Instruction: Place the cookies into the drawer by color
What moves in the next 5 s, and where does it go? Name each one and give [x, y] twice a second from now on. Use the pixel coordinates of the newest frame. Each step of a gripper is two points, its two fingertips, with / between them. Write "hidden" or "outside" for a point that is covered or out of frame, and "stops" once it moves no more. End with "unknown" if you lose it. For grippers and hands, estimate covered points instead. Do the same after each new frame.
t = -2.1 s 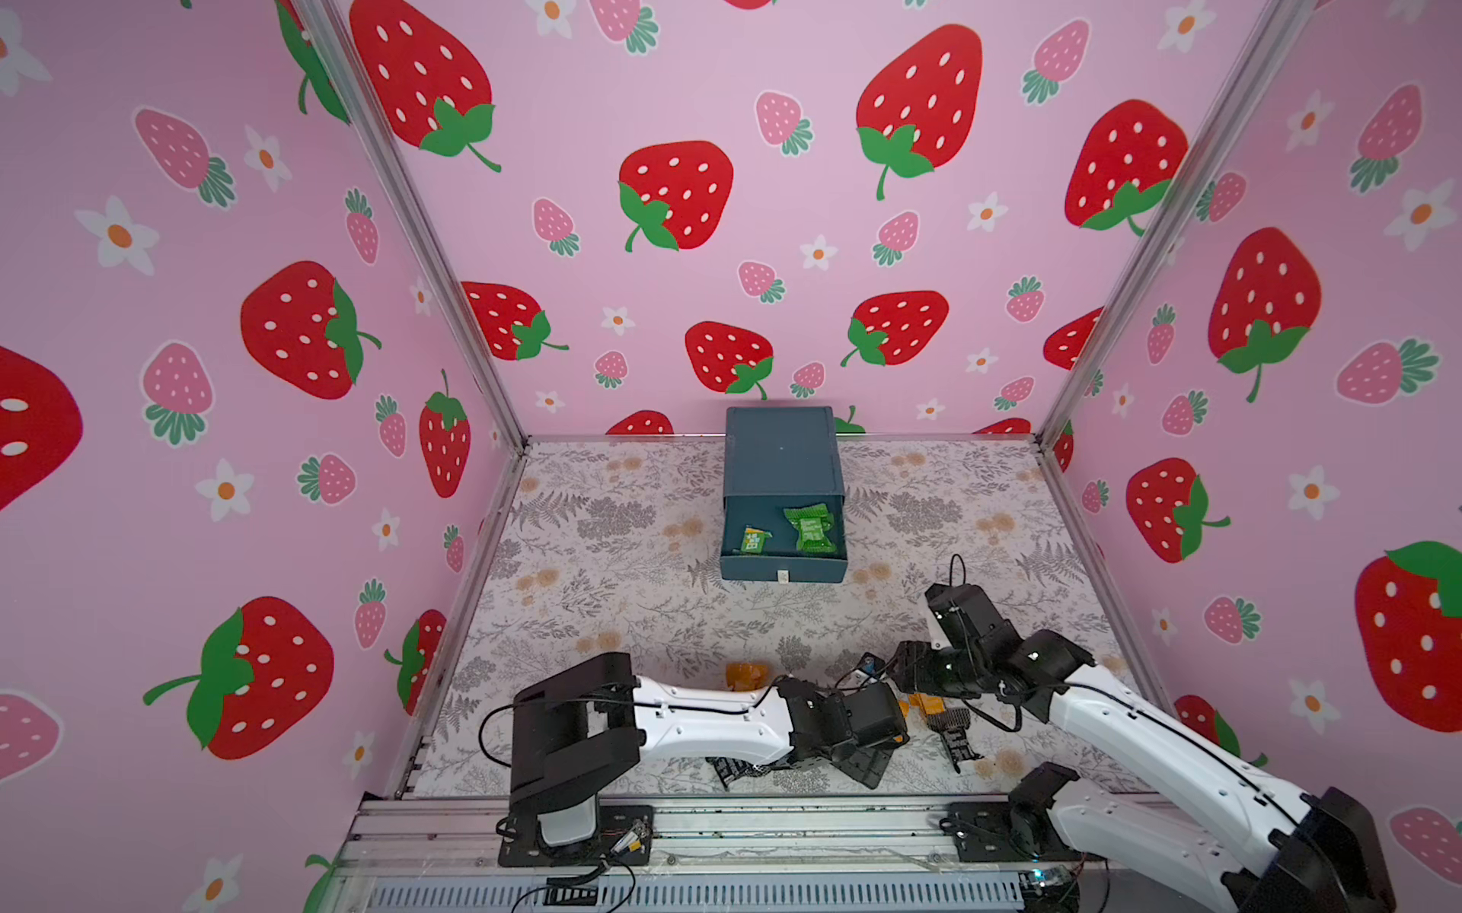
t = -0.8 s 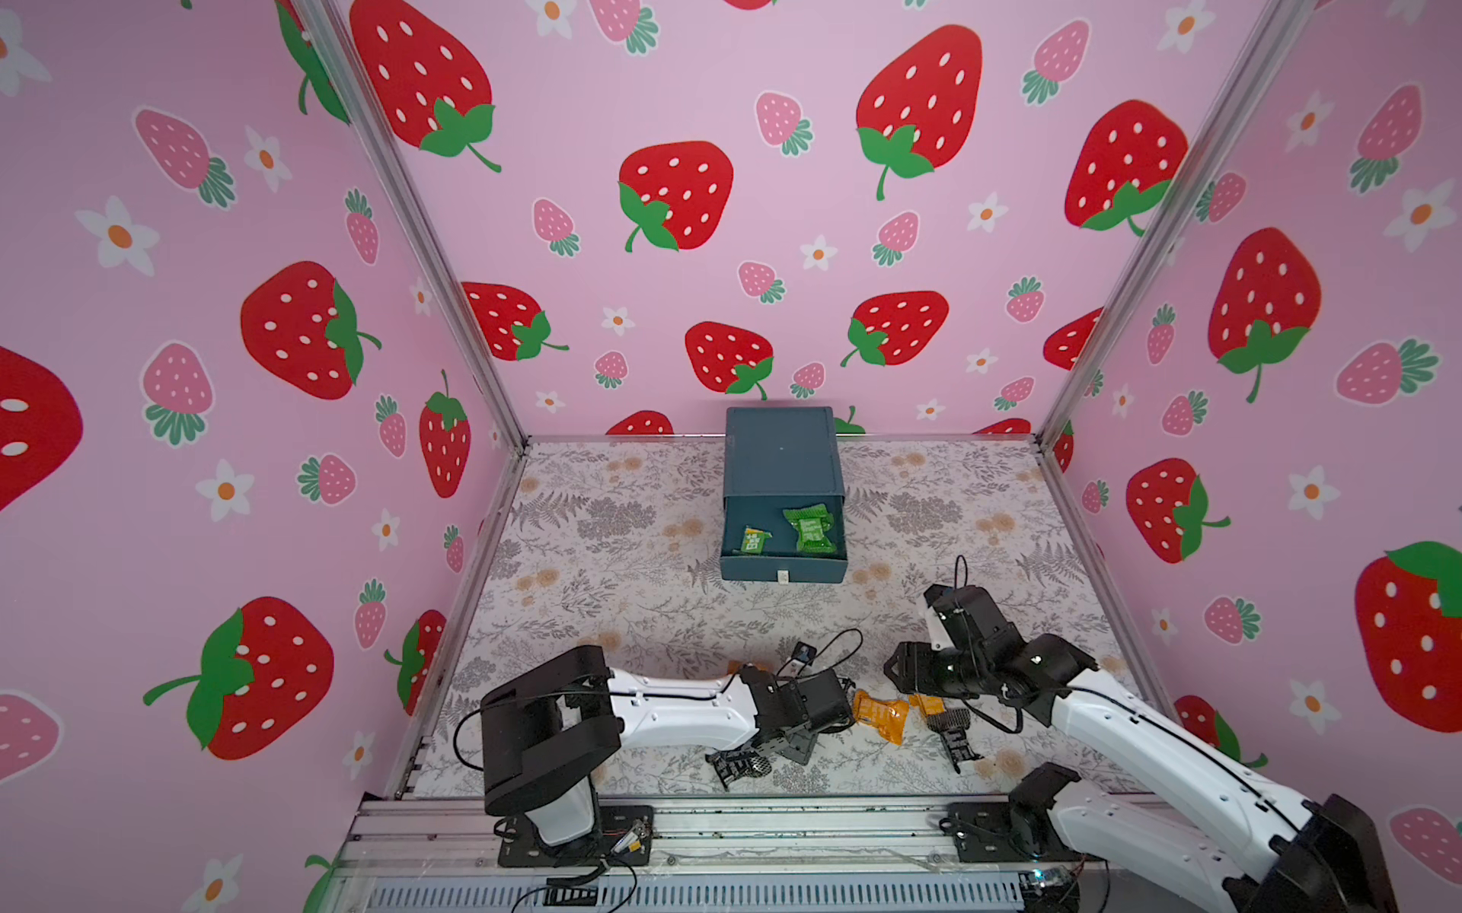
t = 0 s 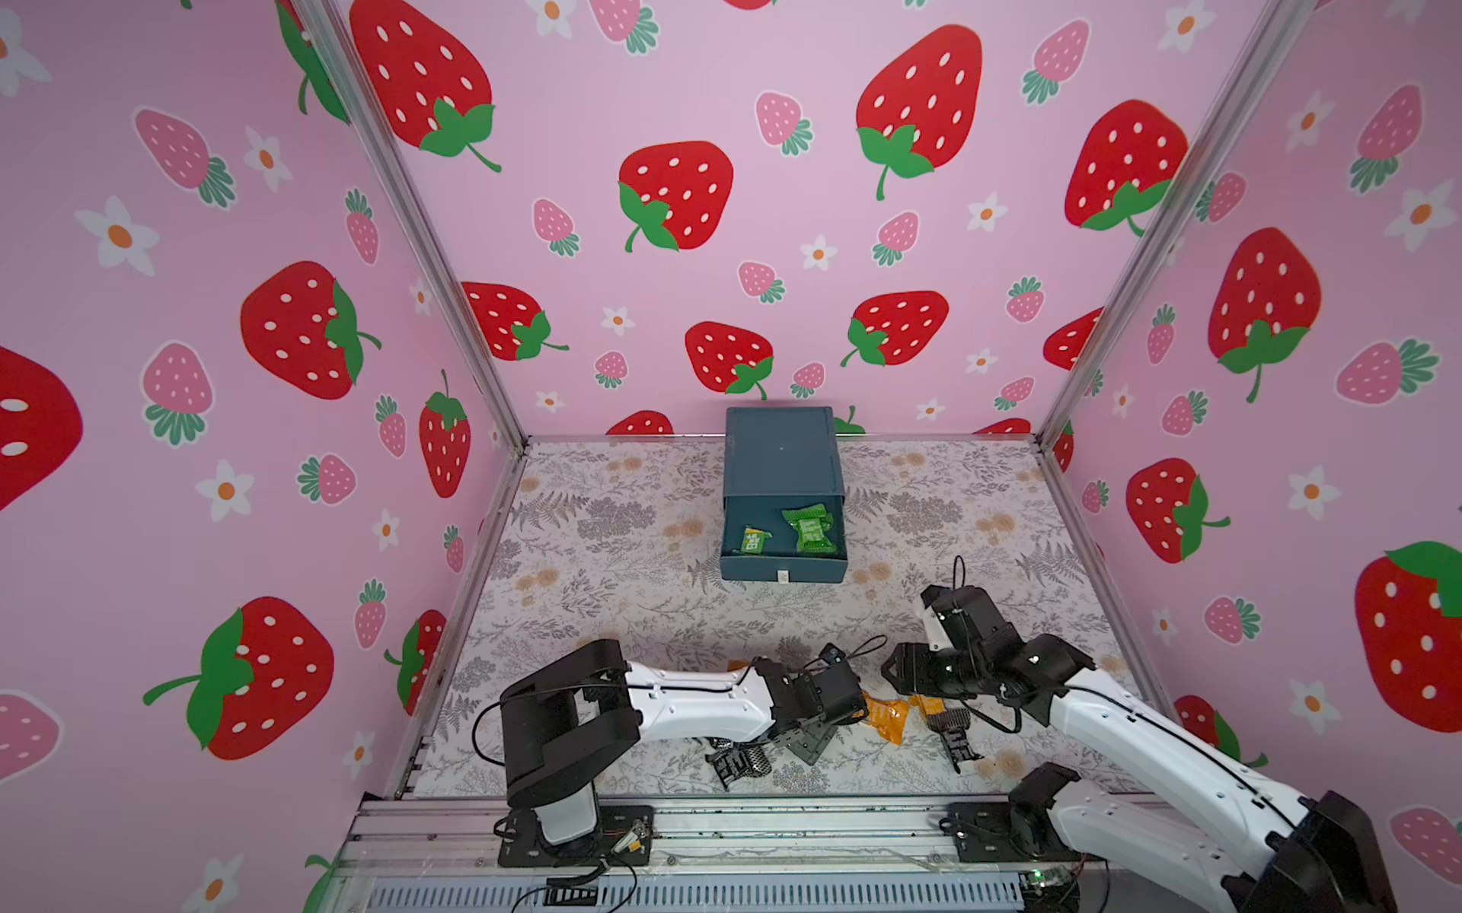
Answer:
robot's left gripper: [776, 703]/[814, 734] [759, 723]/[801, 749] [776, 702]/[830, 722] [774, 701]/[809, 714] [771, 699]/[804, 713] [783, 693]/[803, 702] [797, 634]/[818, 642] [760, 530]/[785, 532] [764, 529]/[785, 530] [760, 534]/[789, 535] [755, 514]/[791, 514]
robot's right gripper: [883, 668]/[915, 672] [882, 669]/[914, 673] [880, 673]/[912, 676] [880, 672]/[911, 675] [880, 672]/[911, 675] [877, 668]/[912, 671] [867, 636]/[903, 642] [853, 557]/[892, 561] [842, 533]/[884, 535] [841, 540]/[884, 541] [834, 550]/[871, 548]

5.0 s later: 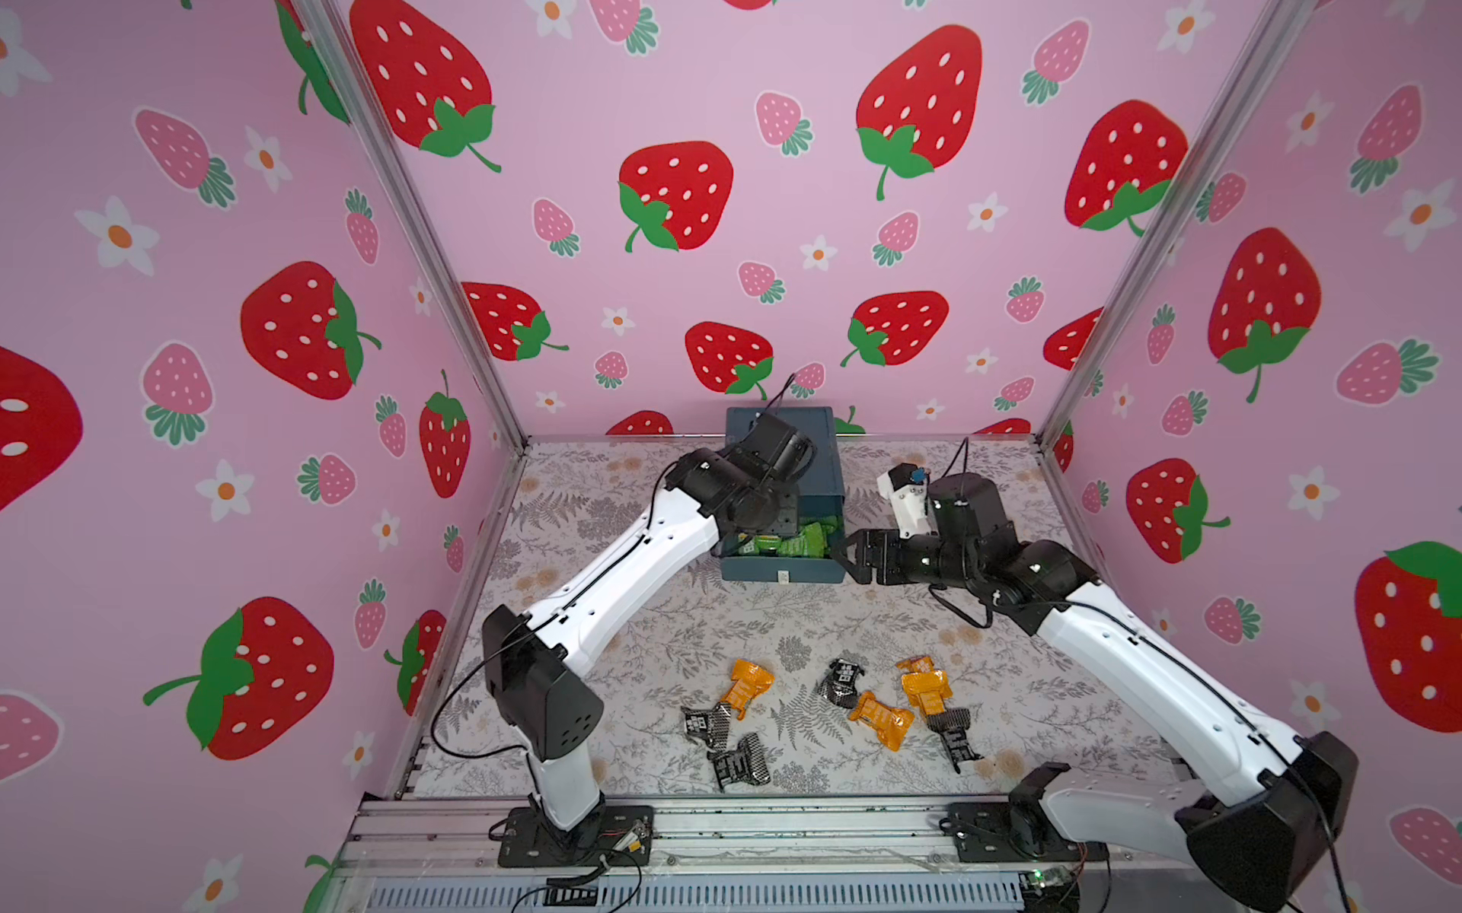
teal drawer: [783, 541] [785, 540] [786, 539] [782, 504] [781, 490] stops
green cookie packet: [790, 543] [785, 540] [779, 536] [771, 506] hidden hidden hidden hidden hidden hidden hidden
robot's left gripper: [755, 514]/[791, 514] [712, 472]/[748, 465] [728, 471]/[744, 468] [728, 472]/[742, 470] [728, 472]/[742, 470] [701, 498]/[748, 485] [735, 557]/[768, 536] [758, 564]/[779, 547] [769, 554]/[782, 544] [774, 541]/[782, 534] [783, 531]/[784, 531]
robot's right gripper: [834, 550]/[871, 548] [786, 596]/[808, 585] [776, 579]/[799, 566] [763, 542]/[789, 531] [758, 519]/[787, 505] [777, 526]/[817, 506] [816, 457]/[857, 452] [814, 466]/[847, 466] stops

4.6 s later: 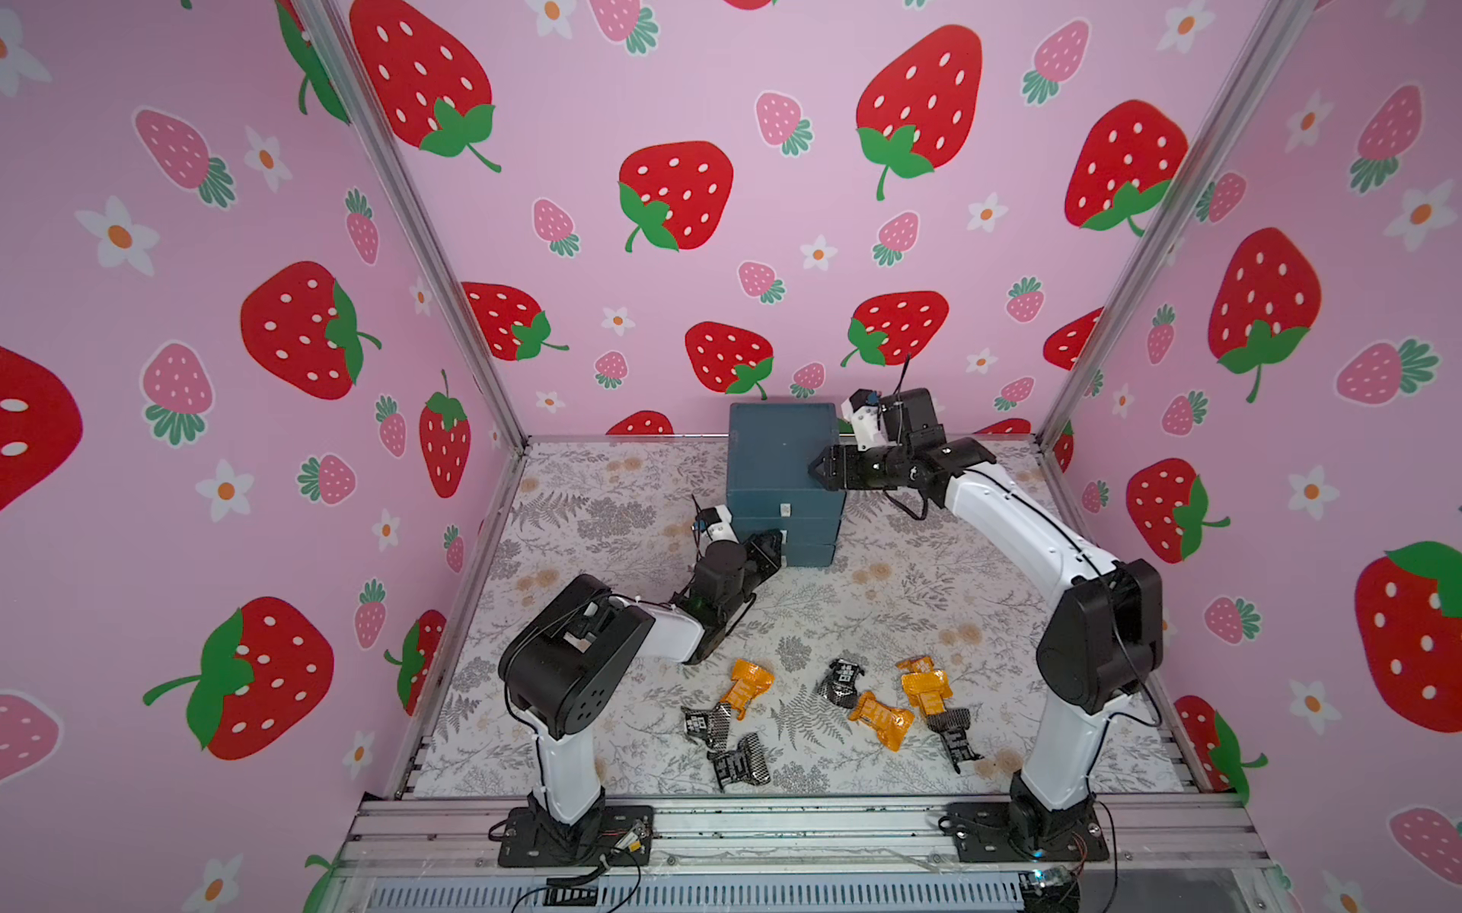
teal drawer: [783, 520] [787, 519] [788, 518] [786, 518] [785, 519] [783, 530] [782, 552] [781, 561] stops
robot's left gripper: [777, 537]/[781, 534] [784, 532]/[784, 531] [787, 537]/[795, 531] [781, 548]/[796, 538] [788, 535]/[791, 533] [787, 558]/[788, 558] [786, 607]/[787, 607] [770, 616]/[796, 610] [751, 630]/[790, 624] [740, 642]/[783, 642] [721, 659]/[766, 660]
robot's right gripper: [812, 468]/[845, 467] [813, 467]/[845, 466] [813, 467]/[845, 466] [813, 467]/[845, 466] [811, 467]/[843, 465] [811, 467]/[842, 466] [810, 468]/[842, 466] [809, 468]/[841, 466] [808, 473]/[842, 472] [833, 505]/[867, 504] [802, 523]/[827, 522]

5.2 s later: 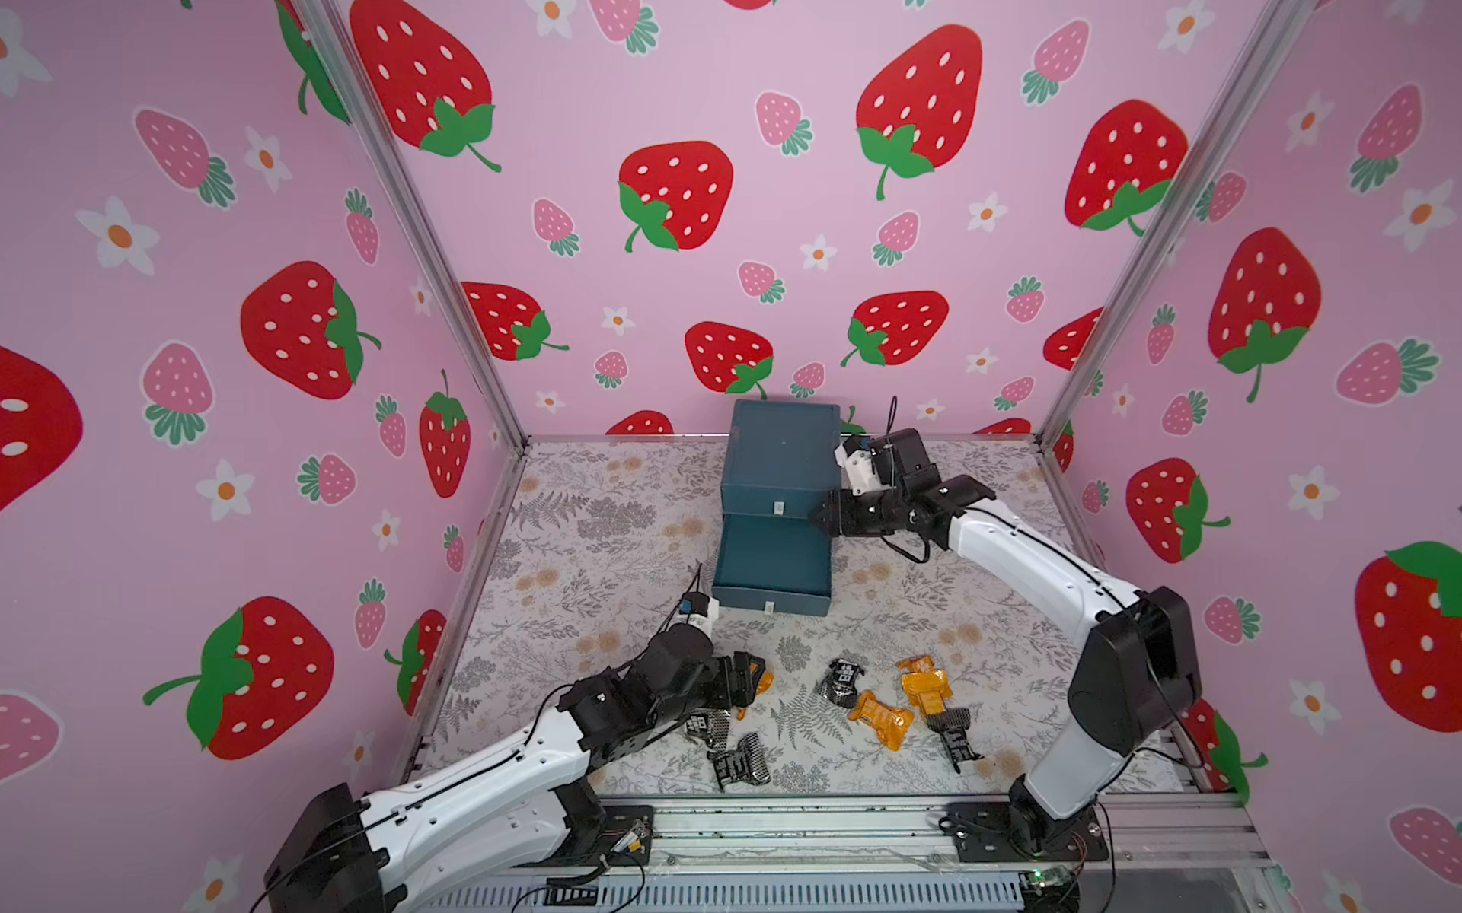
black cookie packet: [843, 682] [843, 682] [843, 682] [843, 682] [843, 682] [843, 682] [845, 682] [850, 678] [861, 646] [829, 557] [800, 566]
robot's left gripper: [718, 664]/[763, 665] [712, 673]/[757, 675] [693, 694]/[746, 699] [693, 711]/[741, 720] [707, 726]/[755, 744] [720, 703]/[769, 722] [719, 669]/[771, 685] [720, 654]/[772, 668] [720, 609]/[767, 608] [704, 592]/[750, 581] [707, 596]/[754, 585]
robot's right gripper: [811, 514]/[836, 514] [825, 531]/[849, 531] [831, 653]/[867, 649] [825, 676]/[863, 670] [818, 683]/[856, 677] [833, 678]/[860, 673] [836, 679]/[869, 672] [845, 672]/[864, 668] [851, 637]/[870, 635] [822, 544]/[842, 542] [792, 556]/[811, 554]

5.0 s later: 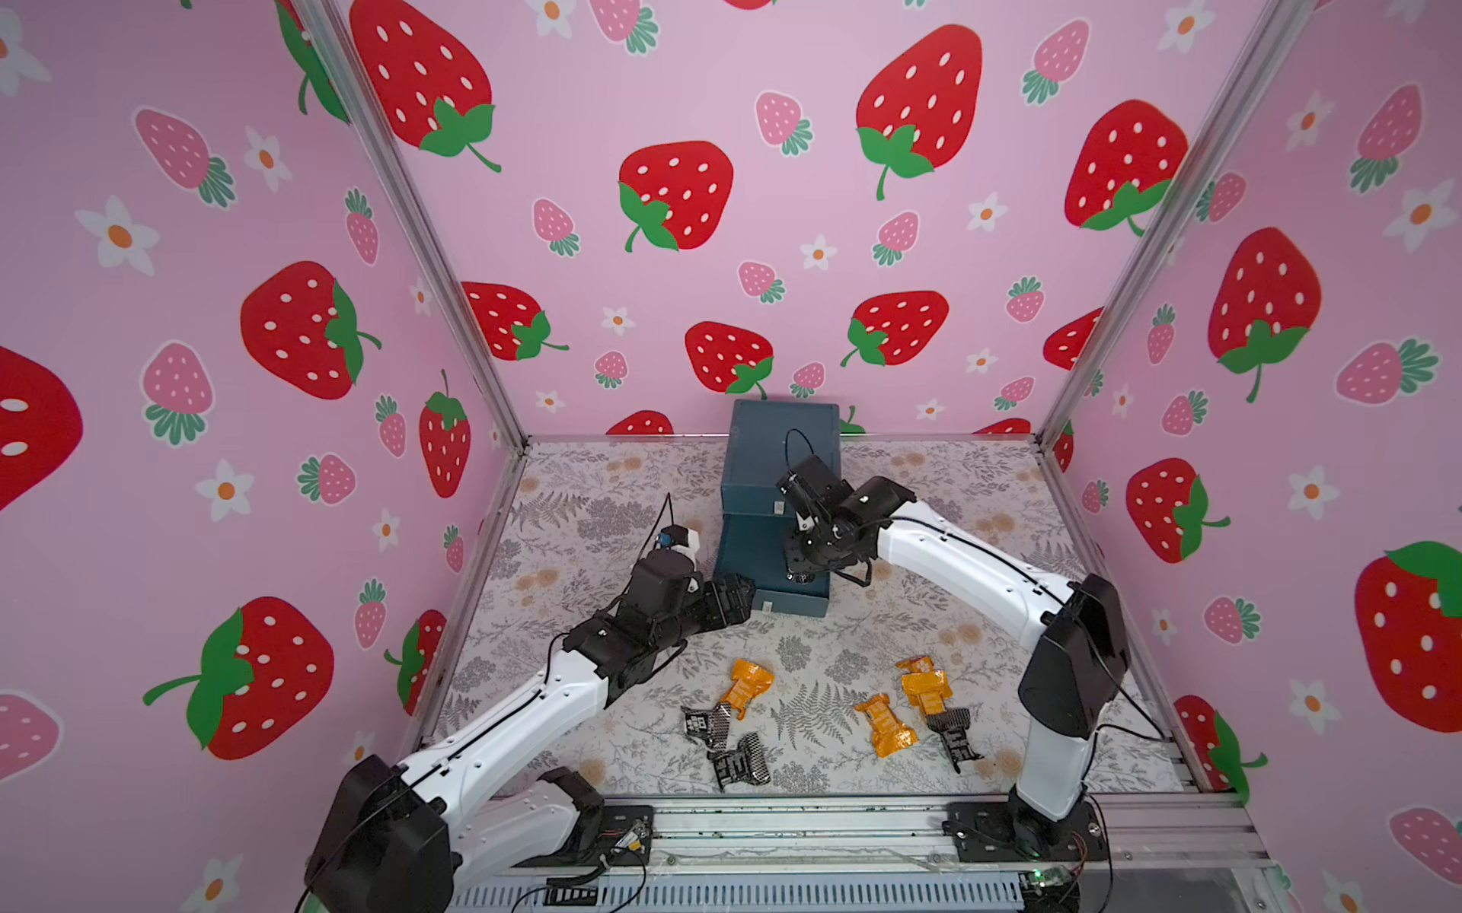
robot's left gripper: [707, 596]/[754, 585] [719, 605]/[764, 595] [716, 603]/[762, 593] [705, 606]/[753, 596] [677, 654]/[731, 650] [668, 715]/[723, 721] [666, 728]/[717, 733] [665, 732]/[700, 734] [678, 740]/[715, 739] [662, 731]/[694, 730] [670, 725]/[712, 720]
robot's right gripper: [792, 556]/[811, 554] [798, 563]/[817, 561] [803, 562]/[825, 559] [798, 556]/[833, 551] [828, 606]/[863, 600] [843, 637]/[876, 630] stops

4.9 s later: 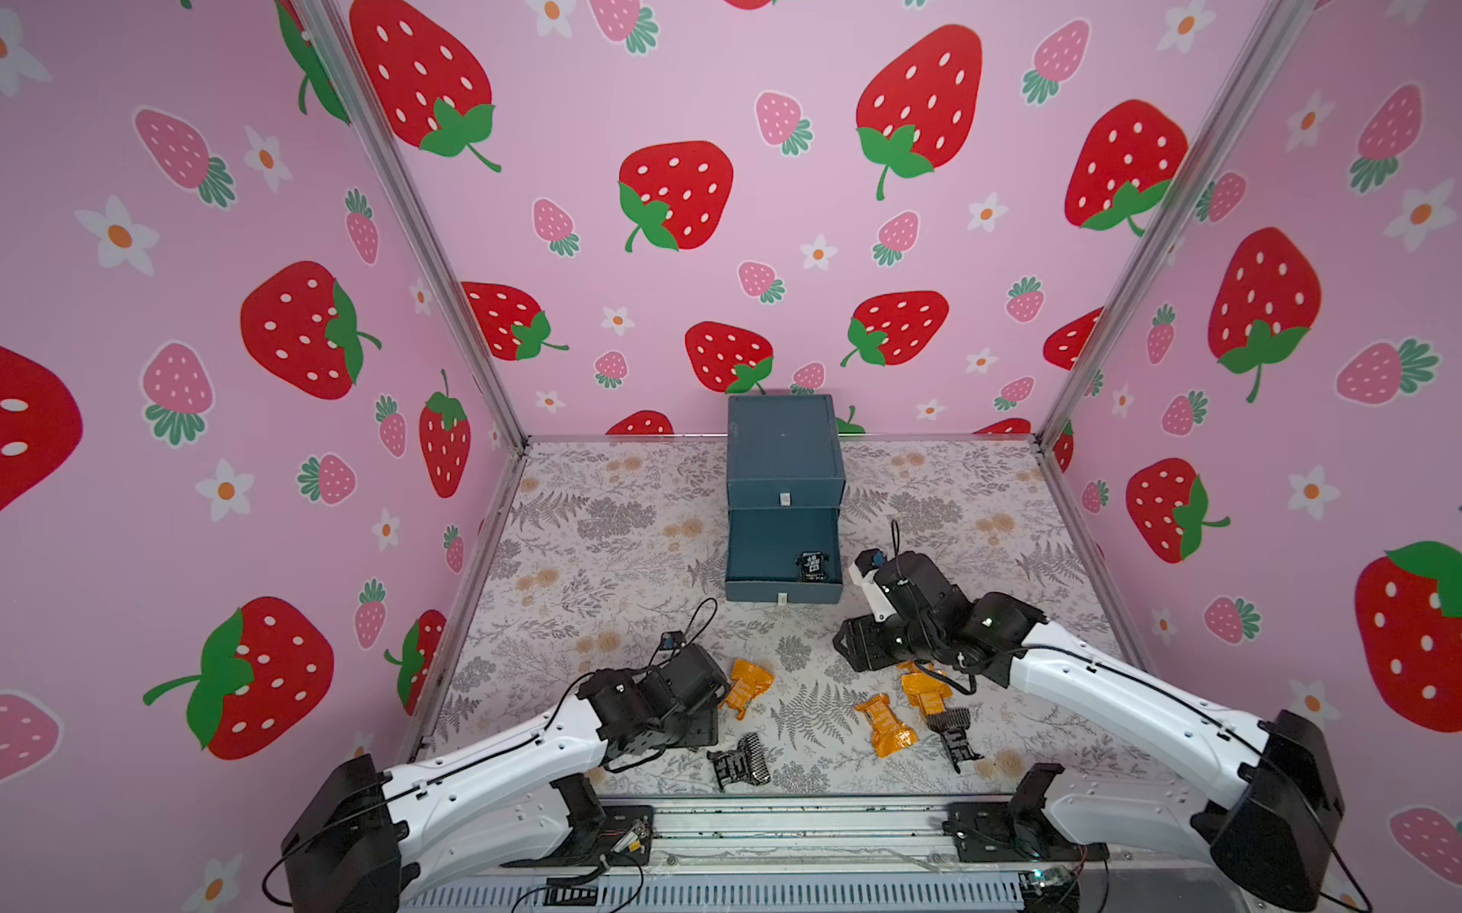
black cookie packet: hidden hidden [701, 717] [696, 711] [694, 710] hidden hidden [760, 565] [756, 561] [756, 561] hidden
robot's left gripper: [670, 723]/[712, 720] [668, 739]/[719, 731] [677, 707]/[727, 696] [663, 702]/[703, 696] [676, 694]/[696, 692] [685, 639]/[707, 637] [745, 550]/[766, 550] [753, 555]/[773, 557] [746, 556]/[765, 558] [737, 555]/[768, 557] [737, 560]/[782, 564]
robot's right gripper: [834, 642]/[866, 632] [833, 644]/[866, 634] [833, 644]/[867, 633] [832, 646]/[866, 635] [831, 647]/[866, 636] [832, 640]/[870, 628] [826, 612]/[858, 610] [835, 593]/[866, 595] [838, 596]/[869, 597] [838, 597]/[869, 598] [864, 615]/[901, 617]

